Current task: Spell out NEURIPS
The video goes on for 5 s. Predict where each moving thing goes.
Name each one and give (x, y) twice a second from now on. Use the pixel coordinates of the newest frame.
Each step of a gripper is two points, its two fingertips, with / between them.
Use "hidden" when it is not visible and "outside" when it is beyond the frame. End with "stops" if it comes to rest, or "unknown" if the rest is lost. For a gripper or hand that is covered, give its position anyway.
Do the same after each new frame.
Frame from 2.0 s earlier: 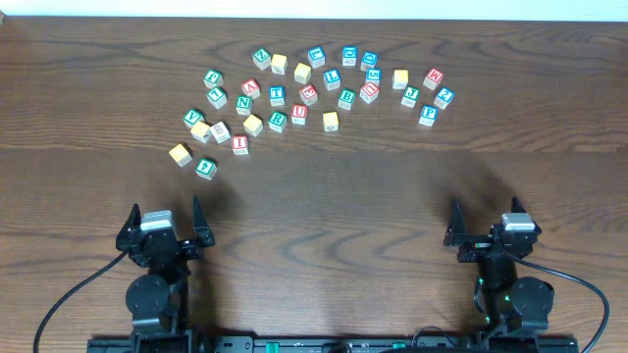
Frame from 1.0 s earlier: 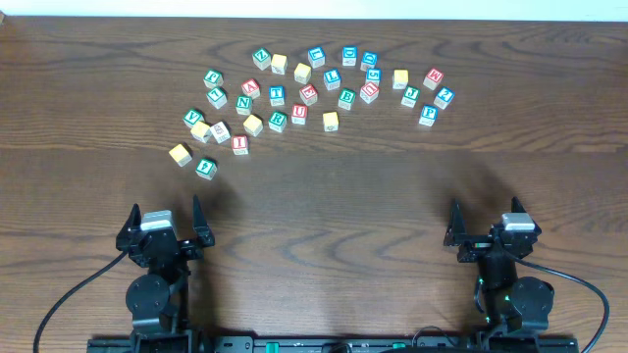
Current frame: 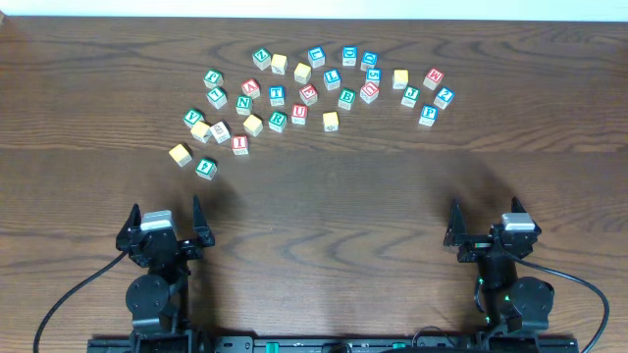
robot's right gripper: (455, 200)/(509, 198) (455, 200)/(509, 198) (455, 200)/(509, 198) (455, 200)/(509, 198) (455, 200)/(509, 198) (455, 200)/(509, 198) (455, 200)/(509, 198) (455, 200)/(509, 198) (455, 200)/(509, 198) (456, 200)/(510, 198) (466, 197)/(521, 201)

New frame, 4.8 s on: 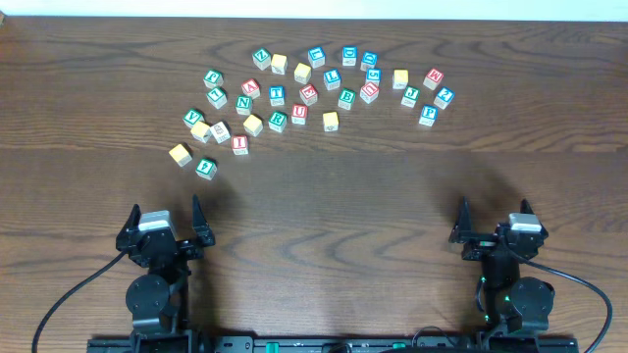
robot's left gripper: (139, 204)/(193, 198) (140, 204)/(194, 199) (141, 204)/(194, 198) (139, 202)/(193, 196) (135, 199)/(190, 194) (133, 198)/(189, 192) (131, 197)/(188, 191) (117, 171)/(178, 165) (118, 135)/(179, 132) (132, 104)/(189, 100) (150, 108)/(202, 103)
robot's right gripper: (464, 198)/(520, 200) (467, 197)/(522, 201) (467, 197)/(522, 201) (461, 198)/(518, 196) (462, 196)/(521, 193) (461, 196)/(520, 192) (463, 194)/(523, 189) (463, 166)/(525, 156) (455, 139)/(514, 122) (442, 119)/(494, 101) (436, 108)/(483, 94)

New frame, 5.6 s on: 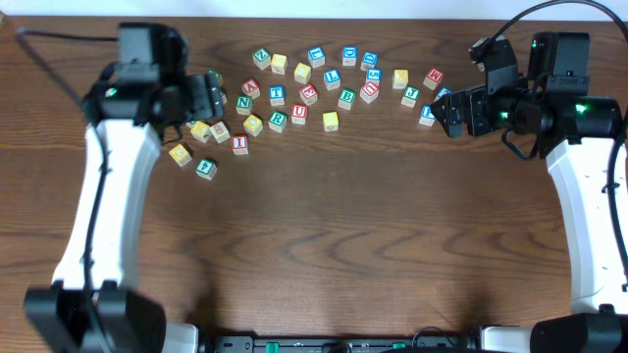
green N block: (243, 105) (243, 105) (243, 105) (243, 105) (243, 105) (243, 105) (243, 105) (243, 105) (241, 101) hidden (303, 151)
robot's left gripper: (179, 96)/(220, 92) (207, 81)/(238, 77) (223, 84)/(247, 81) (240, 99)/(264, 97) (239, 94)/(266, 92) (232, 96)/(260, 93) (238, 101)/(257, 99) (242, 101)/(254, 100) (240, 94)/(251, 93) (260, 92)/(273, 93) (300, 138)/(313, 139)

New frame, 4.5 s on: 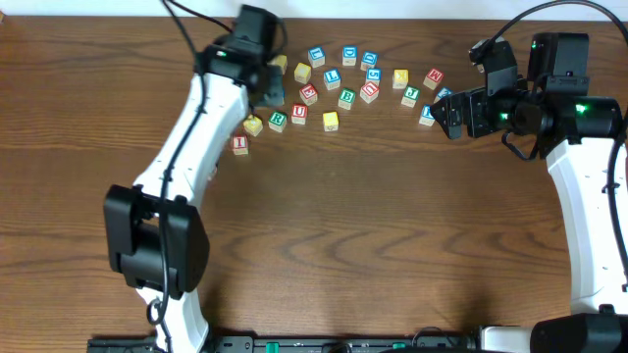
green N block: hidden (303, 151) (307, 160) stops
robot's left gripper: (260, 92)/(273, 93) (300, 138)/(313, 139) (311, 152)/(323, 154) (314, 150)/(326, 152) (313, 158)/(325, 159) stops

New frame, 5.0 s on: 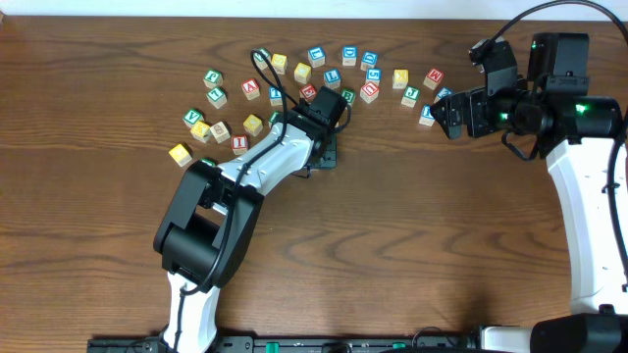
robot's left gripper: (311, 157)/(329, 158) (311, 157)/(329, 158) (311, 157)/(329, 159) (311, 157)/(329, 159) (315, 134)/(341, 137) (276, 108)/(304, 107) (227, 112)/(257, 110) (223, 111)/(254, 109) (225, 100)/(256, 98) (227, 99)/(257, 97) (233, 100)/(263, 98)

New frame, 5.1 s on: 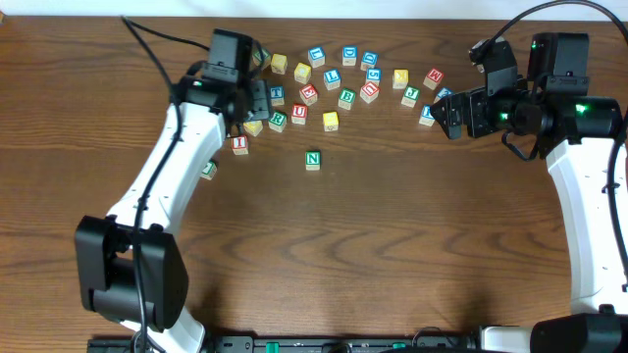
robot's left gripper: (240, 101)/(270, 99) (272, 82)/(307, 84) (287, 70)/(315, 87) (299, 69)/(322, 88) (304, 82)/(326, 100) (309, 86)/(326, 99) (313, 91)/(325, 100) (313, 92)/(324, 100) (312, 92)/(323, 99) (304, 67)/(317, 73) (299, 76)/(322, 87)

